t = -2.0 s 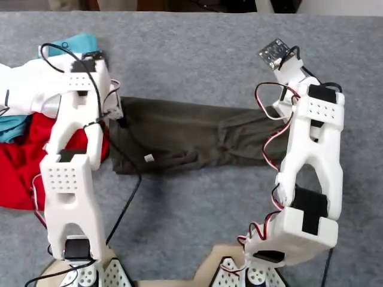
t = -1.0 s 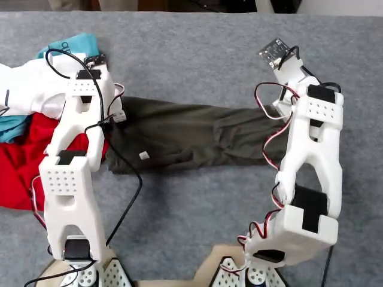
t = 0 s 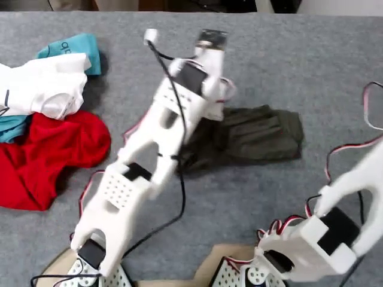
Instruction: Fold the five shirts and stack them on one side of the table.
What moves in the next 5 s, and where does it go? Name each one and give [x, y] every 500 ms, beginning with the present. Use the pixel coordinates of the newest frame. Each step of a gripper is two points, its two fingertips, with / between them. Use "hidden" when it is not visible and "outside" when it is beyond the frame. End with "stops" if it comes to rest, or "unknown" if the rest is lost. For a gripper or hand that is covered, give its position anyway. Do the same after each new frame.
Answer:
dark olive shirt: [233, 135] [250, 134] [255, 135] [259, 136] [261, 137] [261, 139] stops
left gripper: [209, 127]/[203, 127] [259, 134]/[253, 133] [276, 138]/[265, 139] [293, 142]/[278, 144] [285, 135]/[268, 136] [260, 120]/[243, 121] [218, 113]/[205, 114] [193, 102]/[186, 104] [174, 93]/[168, 96] stops
right gripper: outside outside outside outside outside outside [304, 111]/[317, 107] [271, 114]/[285, 111] [276, 127]/[283, 126] [301, 142]/[306, 143] [280, 139]/[288, 139]

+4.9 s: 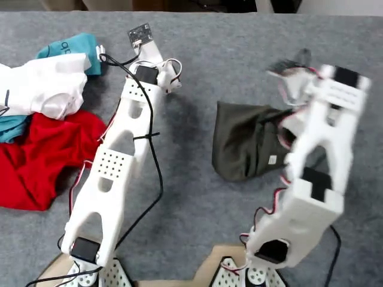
left gripper: [172, 93]/[167, 95] [167, 89]/[162, 91] [168, 89]/[162, 91] [168, 89]/[162, 91] [168, 89]/[162, 91] [168, 89]/[162, 91] [168, 89]/[162, 91] [177, 91]/[170, 94] [219, 106]/[207, 108] [233, 126]/[218, 128] [221, 121]/[212, 123]
right gripper: [286, 141]/[294, 141] [256, 130]/[264, 130] [275, 133]/[281, 133] [268, 135]/[275, 135] [261, 136]/[268, 137] [275, 145]/[282, 146] [302, 159]/[309, 160] [320, 161]/[328, 163] [327, 140]/[340, 144] [305, 142]/[321, 144] [307, 138]/[317, 139]

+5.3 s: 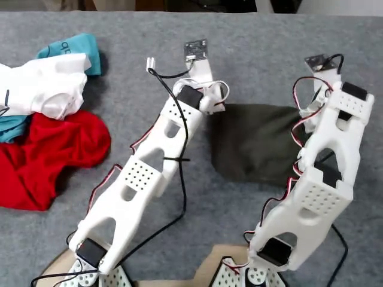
dark olive shirt: [262, 143] [262, 142] [263, 142] [264, 142] [264, 142] [264, 142] [271, 147] [303, 172] [335, 196] [362, 219] [368, 228]
left gripper: [214, 118]/[209, 120] [215, 120]/[209, 121] [212, 114]/[203, 117] [216, 115]/[202, 119] [223, 124]/[209, 127] [220, 124]/[213, 127] [219, 121]/[212, 124] [215, 110]/[202, 116] [210, 100]/[192, 108] [203, 92]/[181, 102] [186, 89]/[163, 99]
right gripper: [308, 136]/[314, 136] [293, 123]/[300, 122] [293, 113]/[306, 113] [291, 118]/[309, 120] [287, 137]/[303, 141] [289, 142]/[297, 143] [297, 144]/[303, 146] [325, 178]/[330, 181] [353, 211]/[358, 216] [376, 239]/[380, 244] outside

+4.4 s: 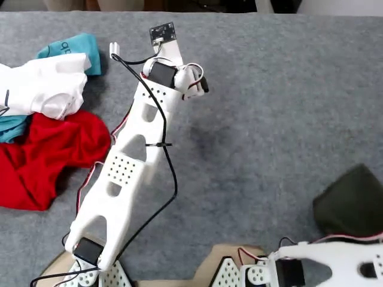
dark olive shirt: [360, 218] [367, 227] [371, 232] stops
white shirt with bear print: [39, 87] [39, 87] [39, 87] [39, 87] [39, 88] [37, 88] [54, 87] [171, 99] [200, 120] [204, 124] [197, 128]
left gripper: [207, 92]/[184, 102] [189, 90]/[167, 100] [159, 73]/[137, 86] [82, 55]/[62, 75] [27, 69]/[16, 85] [0, 97]/[0, 102] [35, 75]/[29, 80] [162, 75]/[156, 79] [199, 80]/[178, 89] [125, 78]/[102, 88] [98, 97]/[75, 104]
right gripper: [376, 239]/[380, 244] outside outside [271, 143]/[284, 139] [254, 128]/[265, 126] [226, 103]/[234, 104] [227, 104]/[236, 105] [296, 105]/[305, 107] [305, 113]/[317, 115] [240, 127]/[255, 126] [205, 137]/[215, 137]

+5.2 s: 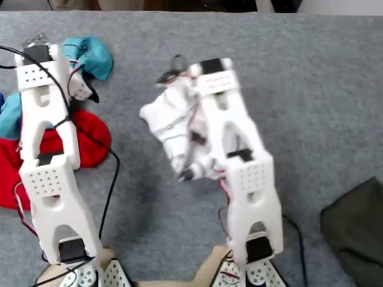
white shirt with bear print: [192, 132] [178, 164] [177, 163] [179, 162] [183, 160] [184, 156] [184, 151] [184, 145] [177, 145] [169, 144] [159, 144]
red shirt: [45, 156] [45, 156] [45, 156] [45, 156] [45, 156] [45, 158] [46, 160] [46, 163] stops
left gripper: [98, 102]/[75, 106] [45, 103]/[21, 114] [119, 108]/[97, 116] [149, 115]/[133, 120] [149, 123]/[141, 125] [134, 118]/[128, 120] [116, 110]/[110, 113] [97, 102]/[92, 105] [86, 104]/[81, 107] [75, 106]/[70, 109] [63, 109]/[58, 112]
right gripper: [198, 139]/[204, 140] [164, 181]/[169, 178] [204, 170]/[210, 167] [223, 164]/[230, 162] [229, 161]/[236, 160] [236, 146]/[244, 144] [243, 127]/[252, 125] [250, 109]/[261, 106] [236, 106]/[248, 104] [222, 104]/[236, 101] [219, 123]/[230, 120]

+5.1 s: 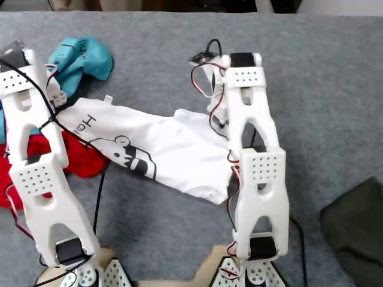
white shirt with bear print: [157, 144] [170, 139] [178, 134] [179, 134] [178, 134] [177, 134] [177, 133] [177, 133] [174, 131] [165, 127] [162, 126]
left gripper: [60, 110]/[56, 113] [79, 114]/[74, 117] [113, 133]/[108, 135] [108, 127]/[92, 130] [119, 115]/[98, 121] [119, 100]/[100, 109] [113, 98]/[96, 106] [106, 103]/[98, 107] [100, 92]/[95, 95] [101, 75]/[96, 78] [102, 69]/[98, 72]
right gripper: [219, 127]/[229, 124] [226, 106]/[232, 104] [236, 108]/[242, 106] [240, 101]/[250, 97] [241, 98]/[261, 87] [241, 99]/[266, 85] [241, 99]/[266, 85] [241, 99]/[266, 85] [238, 99]/[262, 86] [222, 103]/[243, 95] [214, 109]/[231, 103]

